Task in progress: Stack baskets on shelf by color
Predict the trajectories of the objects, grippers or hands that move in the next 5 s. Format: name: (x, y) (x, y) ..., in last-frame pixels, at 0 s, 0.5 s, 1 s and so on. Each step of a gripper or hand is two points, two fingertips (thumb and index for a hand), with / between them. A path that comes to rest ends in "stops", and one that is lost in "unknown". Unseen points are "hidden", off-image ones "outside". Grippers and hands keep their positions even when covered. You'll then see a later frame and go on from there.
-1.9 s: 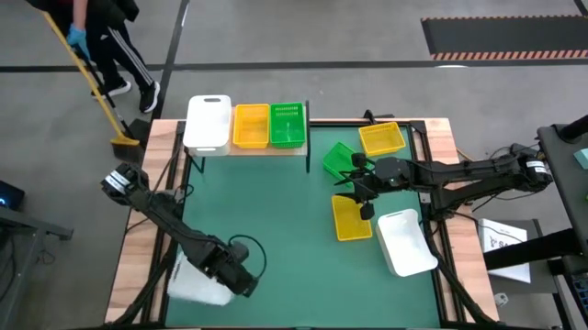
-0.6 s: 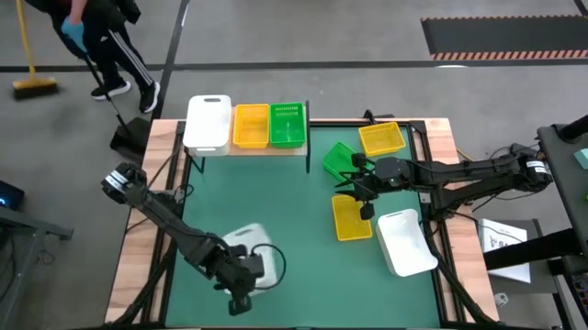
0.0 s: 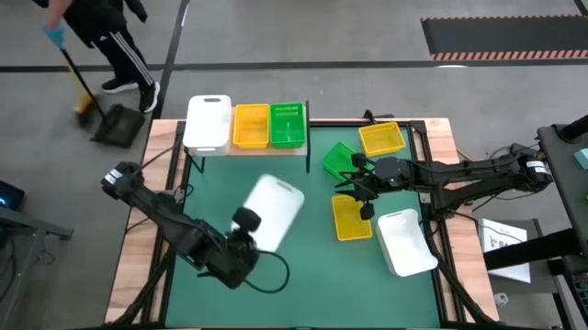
white basket: (269, 214) (246, 160) (213, 121) (207, 115) (205, 115) (203, 115) (207, 113) (208, 118) (208, 120) (208, 121) (208, 125)
blue-gloved hand: (55, 40)/(63, 49) (54, 39)/(61, 49) (66, 42)/(78, 53) stops
robot's left gripper: (257, 245)/(257, 245) (239, 197)/(239, 197) (211, 145)/(211, 145) (204, 133)/(204, 133) (205, 135)/(205, 135) (206, 138)/(206, 138) (208, 137)/(208, 137) (209, 140)/(209, 140) (208, 143)/(208, 143) stops

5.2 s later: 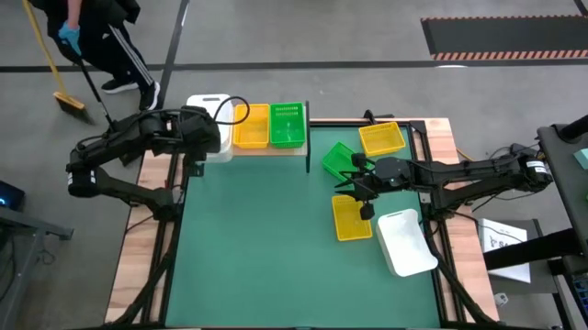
yellow basket: (352, 217) (352, 217) (352, 217) (352, 217) (352, 217) (352, 217) (352, 217) (352, 217) (351, 217) (349, 218) (331, 217)
blue-gloved hand: (66, 42)/(79, 54) (67, 42)/(80, 54) (67, 42)/(81, 54) (66, 41)/(79, 54) (63, 40)/(77, 53) (60, 40)/(74, 54) (35, 35)/(48, 47) (11, 29)/(23, 39) outside outside outside
robot's left gripper: (208, 138)/(208, 146) (213, 127)/(214, 136) (217, 139)/(217, 139) (239, 163)/(239, 163) (223, 158)/(223, 158) (222, 153)/(222, 153) (263, 188)/(263, 188) (266, 190)/(266, 190) (257, 186)/(257, 186) (250, 187)/(250, 187) (245, 184)/(245, 184)
robot's right gripper: (335, 191)/(334, 188) (335, 191)/(334, 188) (335, 191)/(334, 188) (336, 200)/(336, 197) (336, 200)/(336, 197) (336, 200)/(336, 197) (342, 218)/(341, 215) (348, 240)/(348, 237) (359, 247)/(358, 238) (361, 243)/(361, 238) (342, 243)/(342, 243)

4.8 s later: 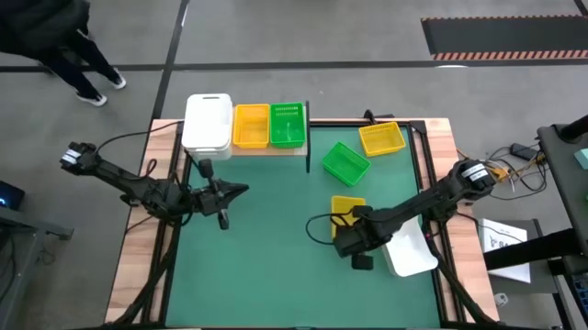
yellow basket: (348, 219) (310, 214) (286, 165) (272, 140) (261, 126) (252, 113) (251, 118) (251, 122) stops
robot's left gripper: (248, 185)/(248, 185) (239, 181)/(240, 181) (237, 179)/(237, 179) (232, 175)/(232, 175) (221, 171)/(221, 171) (213, 167)/(213, 167) (214, 168)/(214, 168) (214, 168)/(214, 168) (214, 168)/(214, 168) (217, 168)/(217, 168) (221, 171)/(221, 171)
robot's right gripper: (356, 242)/(356, 242) (324, 238)/(324, 238) (295, 193)/(295, 193) (278, 153)/(278, 153) (261, 137)/(261, 137) (263, 135)/(263, 135) (263, 137)/(264, 135) (261, 145)/(261, 140) (293, 163)/(293, 163) (315, 181)/(315, 181) (327, 182)/(327, 182)

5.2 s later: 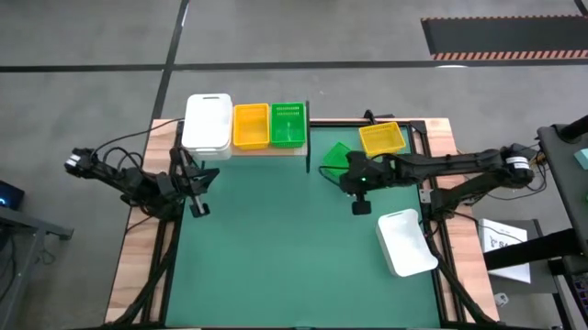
green basket: (346, 164) (346, 164) (346, 164) (345, 163) (359, 160) (367, 157) (350, 130) (327, 118) (303, 117) (292, 108) (293, 109)
robot's right gripper: (339, 186)/(339, 186) (349, 191)/(348, 183) (350, 192)/(349, 182) (356, 182)/(355, 173) (356, 181)/(356, 178) (353, 179)/(353, 179) (339, 155)/(339, 155) (321, 141)/(321, 141) (301, 142)/(301, 142) (287, 135)/(287, 135) (288, 130)/(288, 130)

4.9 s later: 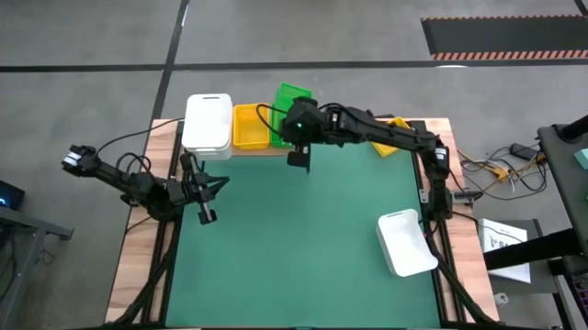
green basket: (292, 108) (294, 110) (292, 114) (290, 117) (289, 121) stops
robot's left gripper: (227, 177)/(227, 177) (227, 177)/(227, 177) (227, 177)/(227, 177) (227, 177)/(227, 177) (227, 177)/(227, 177) (227, 177)/(227, 177) (227, 177)/(227, 177) (227, 177)/(227, 177) (227, 177)/(227, 177) (232, 180)/(232, 180) (261, 204)/(261, 205)
robot's right gripper: (287, 132)/(287, 132) (288, 130)/(288, 130) (286, 130)/(287, 126) (286, 130)/(287, 124) (280, 121)/(281, 118) (279, 123)/(279, 123) (302, 145)/(302, 145) (319, 185)/(319, 185) (364, 223)/(364, 223) (391, 248)/(393, 242) (398, 249)/(399, 241)

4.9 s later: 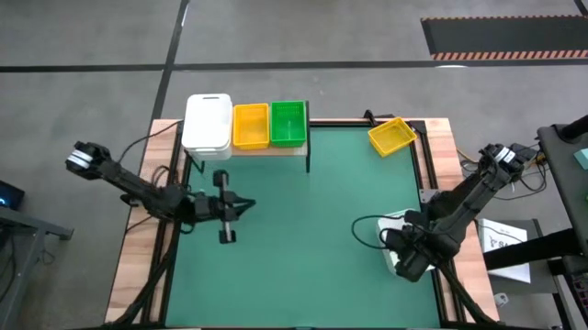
white basket: (406, 242) (406, 243) (404, 246) (400, 250) (389, 253) (380, 254) (361, 248) (345, 242) stops
robot's left gripper: (253, 201)/(253, 201) (297, 220)/(297, 220) (326, 233)/(326, 233) (327, 231)/(327, 231) (327, 231)/(327, 231) (328, 233)/(328, 233) (316, 228)/(316, 228) (310, 238)/(310, 238) (329, 248)/(329, 248) (353, 273)/(353, 273) (365, 279)/(365, 279)
robot's right gripper: (400, 253)/(402, 244) (391, 234)/(392, 233) (389, 226)/(389, 226) (373, 233)/(373, 233) (365, 237)/(365, 237) (365, 246)/(365, 246) (312, 215)/(312, 215) (335, 212)/(335, 212) (353, 240)/(353, 240) (358, 246)/(358, 246) (372, 254)/(372, 254)

